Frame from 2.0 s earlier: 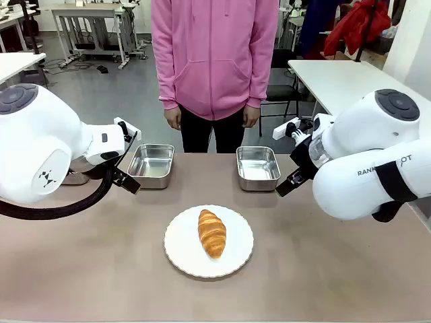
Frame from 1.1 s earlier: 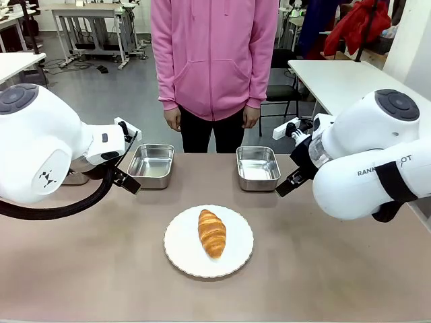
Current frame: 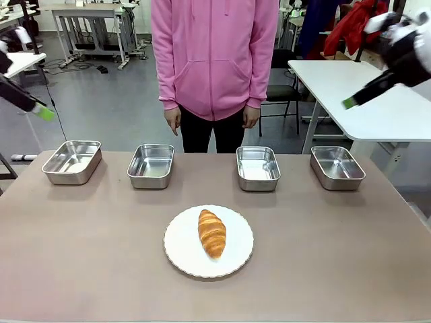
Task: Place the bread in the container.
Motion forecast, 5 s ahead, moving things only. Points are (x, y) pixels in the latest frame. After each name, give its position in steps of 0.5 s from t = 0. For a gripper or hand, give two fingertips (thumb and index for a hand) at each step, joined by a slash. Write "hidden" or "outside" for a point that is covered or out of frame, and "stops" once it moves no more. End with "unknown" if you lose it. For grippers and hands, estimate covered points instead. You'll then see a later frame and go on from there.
robot's left gripper: (48, 118)/(43, 109) (12, 115)/(13, 106) (16, 115)/(18, 106) outside/(8, 89) outside stops
robot's right gripper: (369, 93)/(348, 106) (402, 93)/(385, 106) (399, 92)/(381, 106) (409, 84)/(390, 96) (411, 79)/(392, 90) stops

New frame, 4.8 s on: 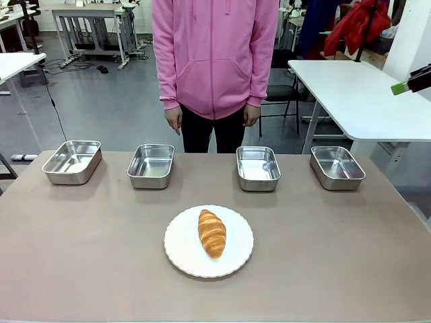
hand on the left: (180, 127)/(179, 135) (166, 134)/(161, 141) (163, 138)/(157, 144) stops
hand on the right: (244, 122)/(243, 126) (251, 121)/(249, 124) (263, 121)/(261, 124) (276, 125)/(273, 129) (272, 127)/(270, 130) (254, 126)/(251, 129) (248, 123)/(247, 127) stops
robot's left gripper: outside outside outside outside outside (61, 75)/(59, 70) (178, 123)/(157, 119) (194, 155)/(167, 148) (198, 154)/(170, 149) (221, 196)/(186, 195) (234, 220)/(199, 223)

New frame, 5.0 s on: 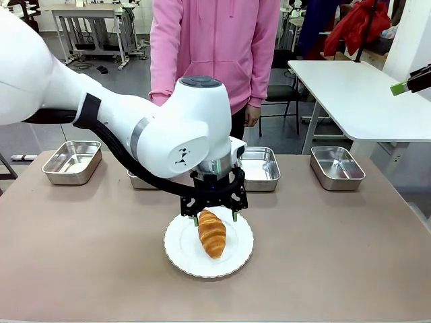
golden croissant: (212, 233) (212, 233) (212, 233) (212, 233) (212, 233) (213, 233) (206, 224) (172, 178) (147, 153) (143, 157) (144, 157)
robot's left gripper: (234, 220)/(199, 223) (236, 232)/(200, 234) (233, 232)/(198, 235) (228, 233)/(195, 236) (224, 235)/(200, 237) (222, 235)/(206, 236) (221, 234)/(207, 235) (187, 179)/(172, 178) (159, 154)/(146, 153) (154, 158)/(143, 158) (155, 160)/(144, 159)

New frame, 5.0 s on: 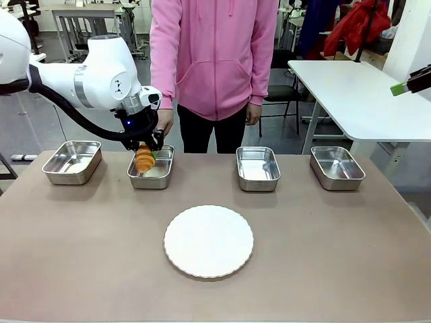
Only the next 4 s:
golden croissant: (144, 157) (147, 155) (150, 157) (150, 168) stops
hand on the left: (164, 137)/(158, 145) (164, 137)/(158, 145) (164, 137)/(158, 145) (164, 137)/(158, 145) (164, 137)/(158, 145) (174, 129)/(172, 134) (178, 124)/(177, 127) stops
robot's left gripper: (155, 160)/(144, 159) (163, 155)/(143, 154) (164, 154)/(142, 153) (165, 153)/(139, 152) (166, 153)/(140, 152) (166, 153)/(141, 152) (184, 139)/(155, 135) (167, 162)/(133, 155) (153, 186)/(116, 181)

